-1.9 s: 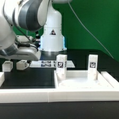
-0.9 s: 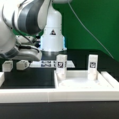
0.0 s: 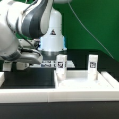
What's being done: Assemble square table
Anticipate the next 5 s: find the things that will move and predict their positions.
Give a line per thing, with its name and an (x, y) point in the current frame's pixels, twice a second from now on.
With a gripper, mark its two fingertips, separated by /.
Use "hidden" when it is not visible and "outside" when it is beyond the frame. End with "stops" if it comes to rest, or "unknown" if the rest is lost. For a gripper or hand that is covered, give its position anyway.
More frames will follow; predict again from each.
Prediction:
white table leg with tags: (23, 65) (24, 65) (23, 61) (22, 57) (23, 55) (27, 55) (31, 56) (33, 56) (39, 55) (46, 55) (52, 56)
gripper: (16, 63)/(30, 64) (19, 63)/(26, 64) (19, 62)/(25, 63) (19, 52)/(26, 53) (17, 54)/(24, 55) (23, 56)/(31, 57) (22, 57)/(31, 58) (27, 52)/(36, 53) (34, 50)/(43, 51) (41, 51)/(50, 52) (49, 51)/(58, 52)

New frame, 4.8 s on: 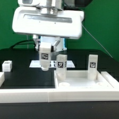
white table leg with tags: (45, 56) (63, 57) (68, 58) (78, 59) (89, 58) (96, 60) (100, 65) (104, 69) (103, 72) (103, 72) (100, 72)
gripper: (40, 51)/(50, 52) (62, 53)/(72, 53) (64, 53)/(74, 54) (77, 54)/(88, 54) (85, 52)/(95, 52) (88, 54)/(98, 54) (96, 58)/(106, 59) (100, 63)/(110, 64) (99, 66)/(108, 67) (98, 68)/(108, 68) (92, 68)/(113, 69)

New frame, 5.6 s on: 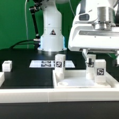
gripper: (92, 65)/(114, 66) (92, 64)/(114, 65) (88, 65)/(110, 66) (86, 64)/(108, 65) (82, 63)/(105, 63) (86, 61)/(109, 60) (92, 64)/(115, 62) (92, 67)/(113, 66) (95, 67)/(106, 67) (95, 67)/(106, 67) (97, 67)/(105, 68)

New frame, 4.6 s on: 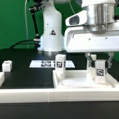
white table leg with tags: (101, 73) (102, 73) (104, 73) (106, 73) stops
white square tabletop: (81, 81) (82, 81) (84, 81) (86, 81) stops
white table leg with tags: (60, 66) (62, 66) (63, 66) (65, 66) stops
white table leg with tags: (91, 66) (93, 66) (94, 66) (96, 66) stops
gripper: (95, 67)/(106, 67) (98, 67)/(106, 68) (100, 66)/(104, 68) (103, 66)/(103, 69) (104, 66)/(104, 69) (101, 66)/(110, 70) (99, 66)/(114, 70) (98, 67)/(118, 69) (97, 67)/outside (100, 68)/(112, 68) (101, 68)/(111, 68)

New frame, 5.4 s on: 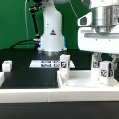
gripper: (103, 67)/(111, 69) (105, 67)/(109, 69) (109, 67)/(109, 69) (104, 66)/(109, 71) (100, 66)/(114, 71) (96, 67)/(117, 70) (95, 67)/(118, 69) (98, 68)/(114, 69) (101, 68)/(111, 69) (103, 68)/(111, 69) (104, 68)/(109, 70)

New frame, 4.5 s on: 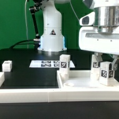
gripper: (103, 68)/(111, 69) (104, 68)/(109, 70) (107, 68)/(108, 70) (108, 68)/(108, 70) (103, 67)/(111, 71) (100, 68)/(117, 72) (100, 68)/outside (99, 68)/outside (102, 69)/(117, 70) (103, 69)/(114, 70) (103, 69)/(112, 71)

